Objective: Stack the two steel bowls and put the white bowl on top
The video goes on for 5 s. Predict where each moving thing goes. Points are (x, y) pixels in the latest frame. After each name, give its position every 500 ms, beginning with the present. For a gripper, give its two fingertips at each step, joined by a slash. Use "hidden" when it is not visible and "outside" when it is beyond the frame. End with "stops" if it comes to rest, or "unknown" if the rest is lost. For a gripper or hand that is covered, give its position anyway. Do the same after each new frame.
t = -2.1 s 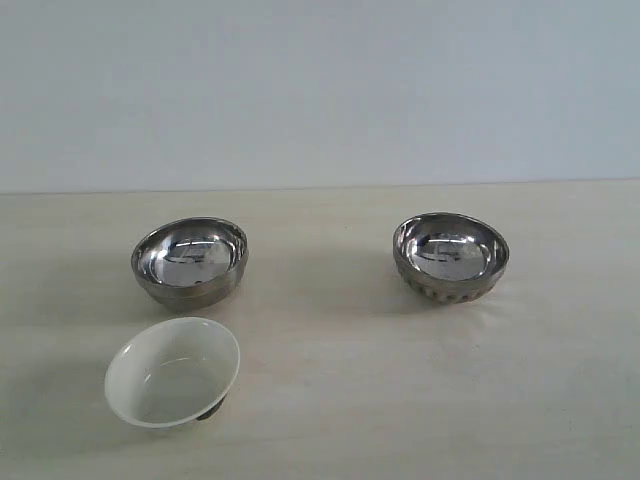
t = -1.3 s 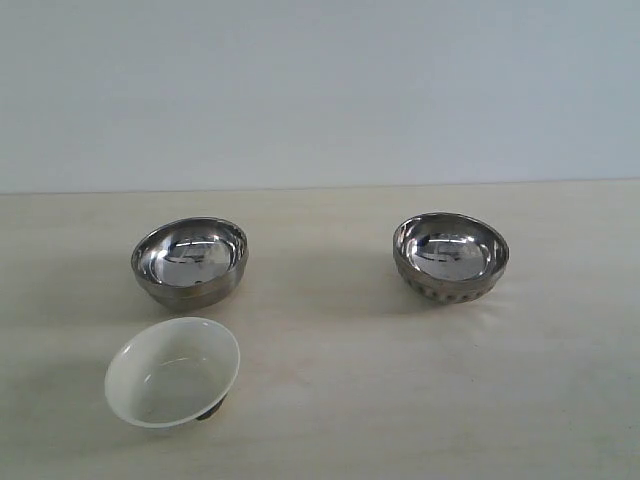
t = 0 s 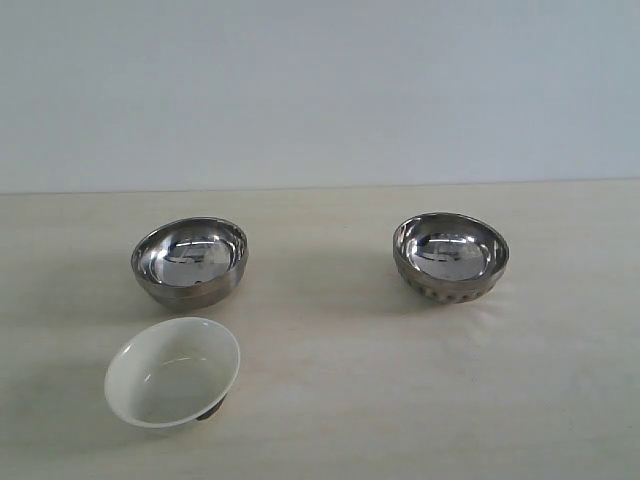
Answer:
smooth steel bowl: (190, 263) (190, 263) (190, 263) (190, 263) (190, 263) (190, 263) (190, 263) (188, 264) (205, 232) (249, 237) (307, 302)
robot's left gripper: outside outside outside outside (59, 219)/(114, 202) (116, 236)/(164, 218) (133, 265)/(176, 250) (152, 265)/(156, 264) (157, 214)/(161, 213) (243, 226)/(247, 225) (286, 284)/(290, 284)

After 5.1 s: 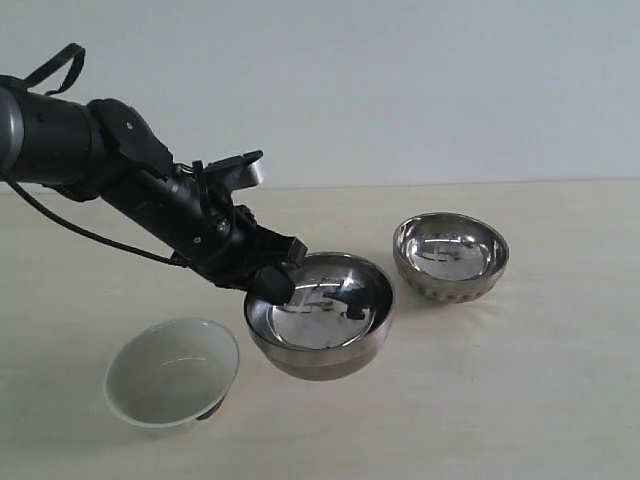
smooth steel bowl: (319, 315) (318, 345) (316, 357) (316, 361) stops
robot's left gripper: (286, 297)/(290, 297) (285, 323)/(289, 324) (284, 334)/(289, 335) (276, 335)/(297, 336) (277, 335)/(298, 336) (276, 299)/(298, 300) (274, 271)/(296, 271) (274, 266)/(296, 266) (267, 297)/(290, 298) (211, 267)/(235, 272) (119, 300)/(145, 305)

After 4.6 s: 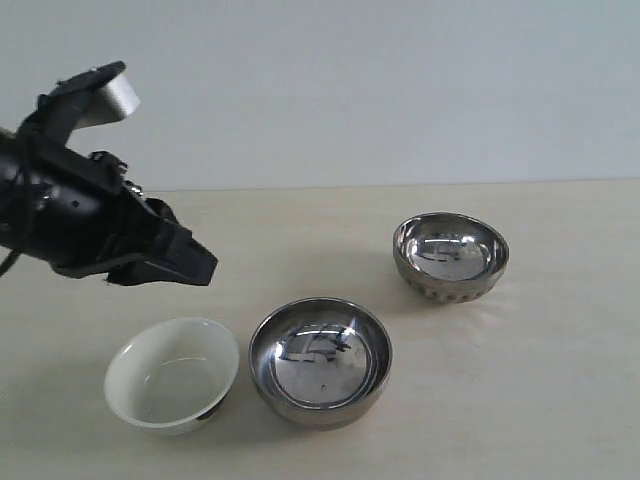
robot's left gripper: (191, 266)/(216, 271) (105, 316)/(131, 323) (87, 332)/(108, 349) (84, 321)/(106, 336) (86, 332)/(108, 348) (86, 332)/(108, 348) (86, 332)/(108, 348) (86, 332)/(108, 348) (87, 334)/(108, 351) (87, 356)/(108, 373) (85, 352)/(107, 369)
robot's right gripper: outside outside outside outside outside outside outside outside outside outside (591, 34)/outside

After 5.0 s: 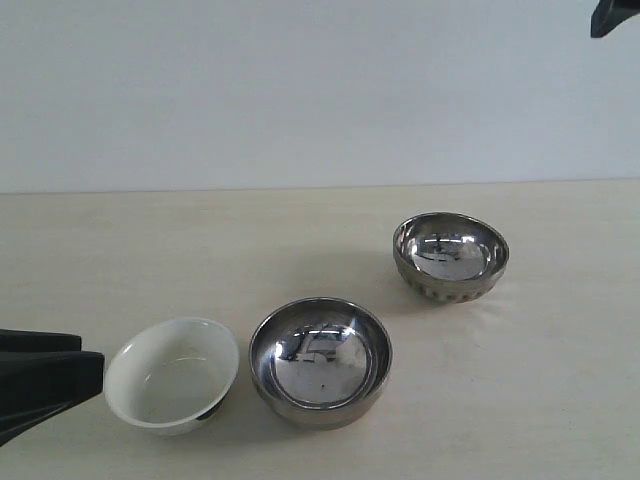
dimpled steel bowl: (451, 257) (451, 257) (451, 257) (448, 258) (451, 245) (458, 221) (418, 252) (373, 282) (342, 305) (324, 320) (315, 342)
robot's left gripper: (85, 352)/(107, 369) (85, 351)/(107, 367) (85, 350)/(107, 366) (85, 350)/(107, 366) (83, 343)/(105, 358) (82, 341)/(105, 356) stops
robot's right gripper: (591, 34)/outside (486, 195)/(538, 199) (485, 251)/(513, 253) (495, 260)/(498, 260) (498, 238)/(499, 238) (514, 206)/(514, 207) (515, 250)/(515, 250) (428, 261)/(429, 261) (409, 278)/(409, 278) (378, 303)/(378, 303) (368, 327)/(368, 327)

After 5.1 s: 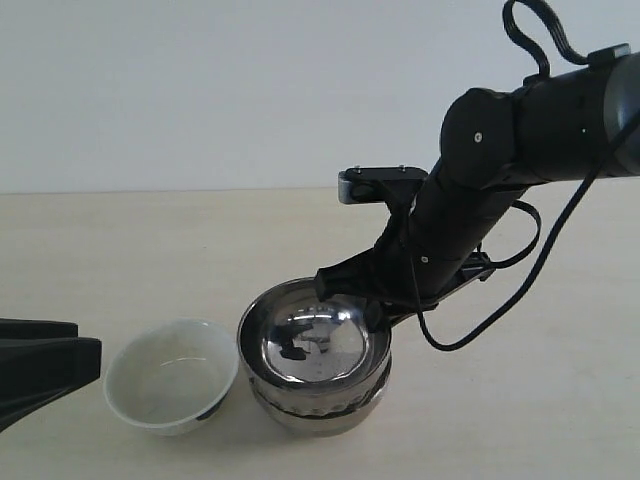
robot's left gripper: (81, 339)/(104, 354) (82, 340)/(105, 355) (82, 340)/(105, 355) (82, 340)/(105, 355) (82, 340)/(105, 355) (82, 340)/(105, 355) (82, 340)/(105, 355) (96, 339)/(121, 350) (74, 286)/(103, 290) (100, 261)/(128, 260) (87, 331)/(114, 328)
robot's right gripper: (369, 325)/(370, 325) (374, 320)/(375, 320) (356, 315)/(385, 311) (373, 316)/(374, 316) (372, 323)/(373, 323) (373, 335)/(374, 335) (350, 341)/(397, 334) (367, 256)/(417, 247) (377, 256)/(427, 245) (395, 217)/(448, 205) (436, 232)/(490, 216)

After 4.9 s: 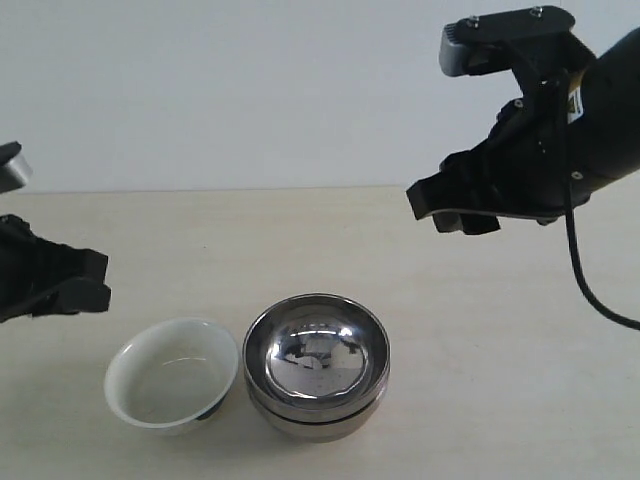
white bowl: (172, 375) (172, 375) (172, 375) (168, 377) (162, 380) (164, 355) (168, 323) (195, 306) (229, 292) (253, 286) (269, 291)
robot's left gripper: (84, 305)/(111, 301) (82, 348)/(123, 345) (96, 370)/(140, 366) (105, 388)/(141, 383) (123, 380)/(126, 380) (129, 357)/(132, 357) (131, 316)/(134, 316) (132, 313)/(136, 312) (191, 273)/(194, 272) (214, 277)/(217, 277) (229, 279)/(233, 279)
robot's right gripper: (436, 221)/(491, 206) (432, 236)/(486, 223) (431, 236)/(485, 223) (430, 235)/(484, 222) (430, 236)/(485, 223) (427, 239)/(482, 228) (422, 239)/(478, 229) (356, 256)/(409, 256) (330, 235)/(381, 237) (322, 235)/(373, 240) (329, 249)/(359, 251)

